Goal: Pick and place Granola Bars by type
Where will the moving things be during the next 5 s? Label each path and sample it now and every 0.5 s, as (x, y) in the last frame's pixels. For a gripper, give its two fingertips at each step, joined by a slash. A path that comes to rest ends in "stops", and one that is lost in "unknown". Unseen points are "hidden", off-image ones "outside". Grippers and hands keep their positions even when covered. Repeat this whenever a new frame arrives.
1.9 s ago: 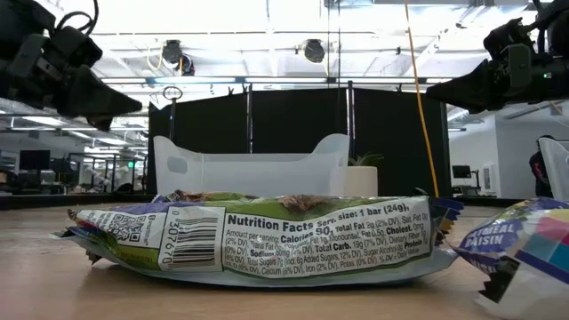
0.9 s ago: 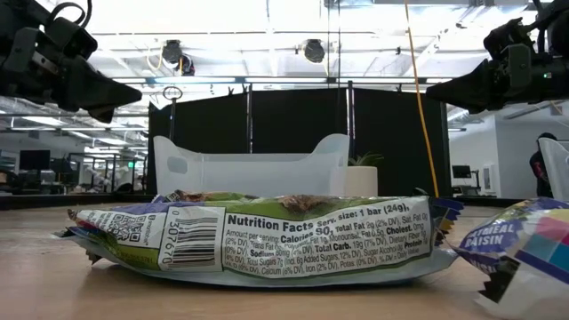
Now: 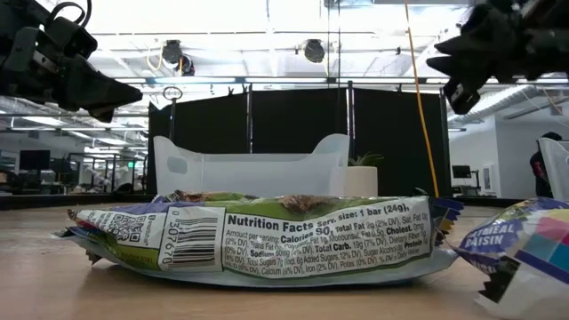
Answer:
oatmeal raisin granola bar: (535, 256) (535, 256) (535, 256) (536, 257) (537, 255) hidden (274, 39) (258, 126) (262, 159) (269, 199) (274, 203)
translucent plastic bin: (252, 185) (252, 185) (252, 185) (252, 185) (252, 185) (252, 185) (252, 185) (252, 185) (260, 185) (276, 185) (279, 185)
robot's right gripper: (434, 49)/(428, 59) outside outside outside outside outside (311, 4)/(311, 4) (287, 132)/(287, 132) (288, 161)/(288, 161) (288, 159)/(288, 161) (282, 70)/(276, 83)

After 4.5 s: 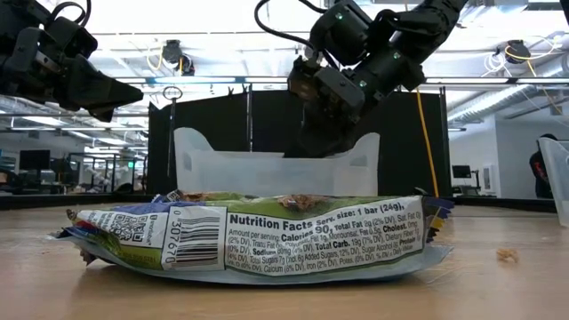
oatmeal raisin granola bar: (269, 199) (274, 203) (274, 203) (274, 203) (279, 203) stops
blue and green granola bar: (260, 212) (260, 212) (260, 212) (260, 212) (251, 211) (244, 210) hidden hidden hidden (365, 55) (370, 40)
translucent plastic bin: (276, 185) (279, 185) (279, 185) (279, 185) (285, 185) (290, 185) stops
robot's right gripper: (288, 159)/(288, 161) (282, 70)/(276, 83) (344, 41)/(328, 57) (334, 173)/(316, 166) (334, 216)/(319, 204) (330, 193)/(328, 192) outside/(320, 1) outside (366, 11)/(365, 12) (392, 59)/(392, 59) (385, 56)/(385, 57)

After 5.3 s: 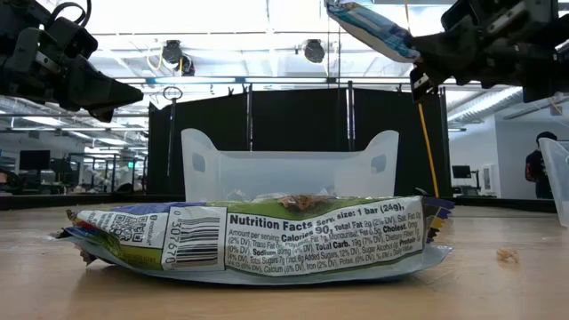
blue and green granola bar: (373, 29) (398, 52) (368, 130) (372, 105) (368, 76) (292, 124) (283, 145) (281, 165) (280, 185) (279, 201) (279, 201)
translucent plastic bin: (290, 185) (290, 185) (290, 185) (290, 185) (290, 185) (290, 185) (284, 185) (281, 185) stops
robot's right gripper: (401, 42)/(401, 43) (429, 57)/(428, 58) (395, 123)/(395, 124) (400, 114)/(399, 114) (404, 72)/(404, 73) (338, 114)/(338, 115) (325, 148)/(324, 149) (324, 141)/(323, 145) (315, 127)/(312, 140) outside outside

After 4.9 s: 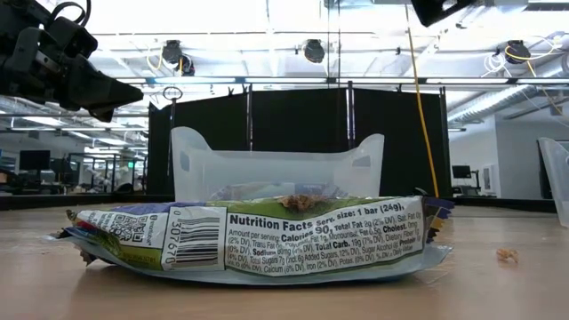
granola bar with nutrition label: (258, 240) (258, 240) (255, 239) (252, 237) (217, 236) hidden hidden hidden (277, 41) hidden hidden
robot's right gripper: outside (437, 153)/(383, 151) (437, 182)/(381, 179) (423, 226)/(370, 215) (389, 228)/(359, 220) (386, 129)/(383, 130) outside outside outside (325, 86)/(325, 87) outside

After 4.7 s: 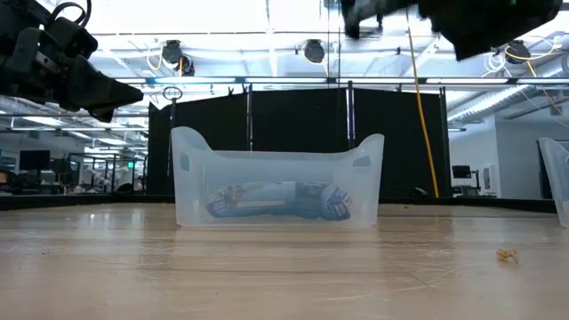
oatmeal raisin granola bar: (272, 203) (272, 203) (272, 203) (272, 203) (272, 203) (272, 203) (272, 203) (280, 191) (289, 177) (289, 186) (283, 204)
blue and green granola bar: (279, 201) (279, 201) (279, 201) (279, 201) (279, 201) (279, 201) (279, 201) (295, 193) (314, 184) (319, 191) (314, 202)
granola bar with nutrition label: hidden hidden hidden (406, 76) (327, 78) hidden hidden hidden (307, 148) (294, 152) (284, 200)
translucent plastic bin: (277, 185) (277, 185) (277, 185) (277, 185) (277, 185) (277, 185) (277, 185) (288, 176) (302, 165) (302, 172) (295, 185)
robot's right gripper: outside outside outside (449, 81)/(449, 81) (379, 95)/(379, 95) outside outside (304, 23)/(304, 23) (348, 166)/(348, 166) (341, 156)/(340, 157) (331, 141)/(329, 149)

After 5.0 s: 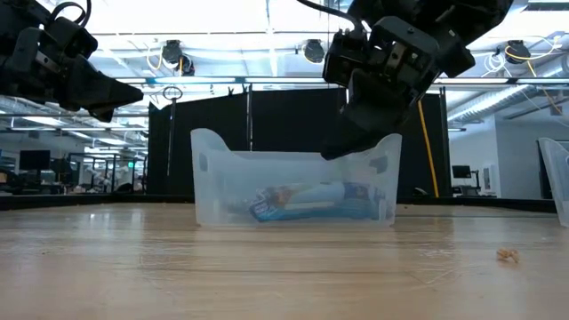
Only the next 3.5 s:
robot's right gripper: (331, 141)/(329, 149) (346, 38)/(338, 60) (424, 7)/(414, 21) (440, 33)/(431, 43) (443, 58)/(432, 67) (440, 68)/(431, 76) (440, 74)/(431, 81) (440, 74)/(431, 81)

